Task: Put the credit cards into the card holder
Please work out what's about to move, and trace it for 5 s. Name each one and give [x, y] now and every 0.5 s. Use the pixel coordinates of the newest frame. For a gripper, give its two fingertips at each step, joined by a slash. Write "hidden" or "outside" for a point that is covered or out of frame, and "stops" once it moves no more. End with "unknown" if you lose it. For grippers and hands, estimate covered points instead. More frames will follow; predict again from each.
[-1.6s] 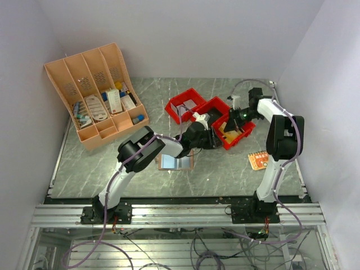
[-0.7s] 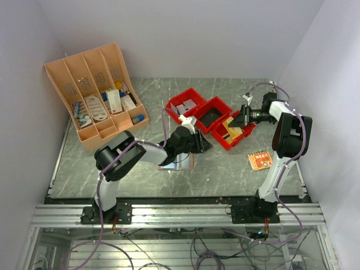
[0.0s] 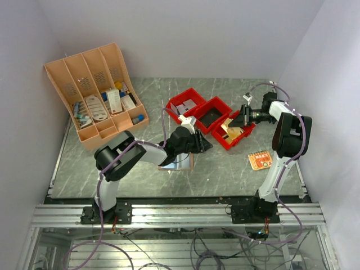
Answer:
gold credit card with black stripe: [231, 129] [230, 130] [230, 130] [228, 132] [226, 133] [226, 133] [227, 133] [223, 132] [218, 129] [206, 136] [198, 141]
robot's left gripper: [207, 146]/[212, 146] [209, 143]/[214, 143] [213, 138]/[217, 138] [212, 138]/[217, 138] [212, 139]/[217, 138] [212, 139]/[216, 138] [212, 139]/[216, 138] [209, 140]/[214, 140] [193, 141]/[200, 141] [175, 142]/[181, 143] [185, 139]/[187, 139]
robot's right gripper: [229, 126]/[229, 126] [229, 125]/[229, 125] [230, 125]/[230, 125] [224, 129]/[224, 129] [222, 131]/[223, 131] [224, 131]/[225, 131] [226, 130]/[227, 131] [232, 125]/[232, 125] [234, 116]/[234, 116] [202, 133]/[202, 134] [195, 137]/[194, 137]

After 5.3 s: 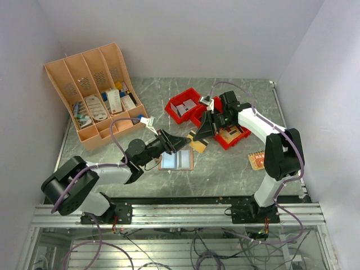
gold credit card with black stripe: [197, 142] [194, 144] [181, 144] [178, 145] [179, 149] [180, 148] [173, 149] [170, 154] stops
robot's left gripper: [189, 139]/[190, 139] [189, 140]/[189, 140] [174, 142]/[174, 142] [173, 142]/[173, 142] [174, 148]/[174, 148] [175, 145]/[175, 145] [170, 137]/[170, 137] [169, 151]/[169, 151] stops
robot's right gripper: [193, 139]/[193, 139] [192, 141]/[191, 140] [203, 133]/[203, 131] [199, 146]/[200, 141] [198, 145]/[198, 142] [198, 146]/[198, 143] [199, 155]/[199, 150] [194, 165]/[194, 160] [191, 159]/[192, 156] [188, 155]/[189, 152] [188, 155]/[189, 152]

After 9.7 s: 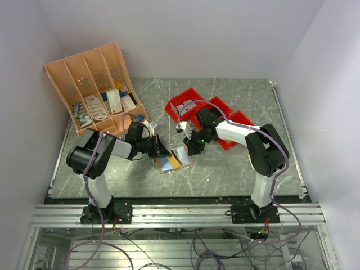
robot's right gripper: [188, 155]/[189, 152] [188, 155]/[189, 152] [188, 154]/[188, 152] [187, 154]/[187, 152] [186, 154]/[187, 152] [185, 154]/[186, 152] [185, 154]/[185, 152] [184, 154]/[185, 152] [184, 154]/[185, 153] [184, 154]/[185, 152] [180, 152]/[181, 150]

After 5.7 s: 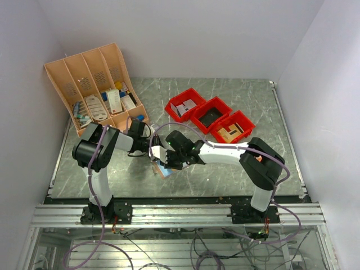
robot's left gripper: [171, 159]/[171, 158] [170, 159]/[172, 158] [170, 159]/[172, 158] [166, 156]/[169, 154] [162, 148]/[165, 147] [161, 151]/[162, 150] [168, 160]/[168, 160] [170, 161]/[170, 161] [173, 156]/[173, 156] [167, 155]/[169, 154] [167, 160]/[170, 157]
robot's right gripper: [167, 168]/[167, 167] [168, 164]/[168, 163] [174, 159]/[174, 159] [176, 155]/[176, 155] [181, 149]/[182, 147] [184, 150]/[185, 149] [186, 153]/[186, 152] [186, 154]/[186, 154] [184, 156]/[184, 155] [183, 152]/[184, 152] [182, 153]/[183, 152]

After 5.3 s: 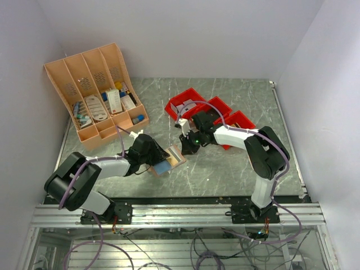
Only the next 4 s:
brown card holder with clear sleeves: [167, 160] [167, 159] [166, 158] [165, 157] [165, 157] [165, 157] [166, 156] [172, 150] [179, 152]
robot's left gripper: [165, 158]/[169, 155] [166, 156]/[170, 154] [166, 154]/[170, 152] [156, 147]/[162, 144] [139, 166]/[148, 159] [144, 160]/[148, 159] [144, 159]/[146, 158] [165, 139]/[165, 139] [191, 146]/[191, 146]
robot's right gripper: [182, 154]/[182, 153] [180, 156]/[181, 155] [180, 156]/[181, 155] [181, 153]/[182, 151] [180, 157]/[182, 155] [180, 155]/[182, 153] [181, 155]/[183, 152] [181, 152]/[183, 151] [194, 139]/[195, 139]

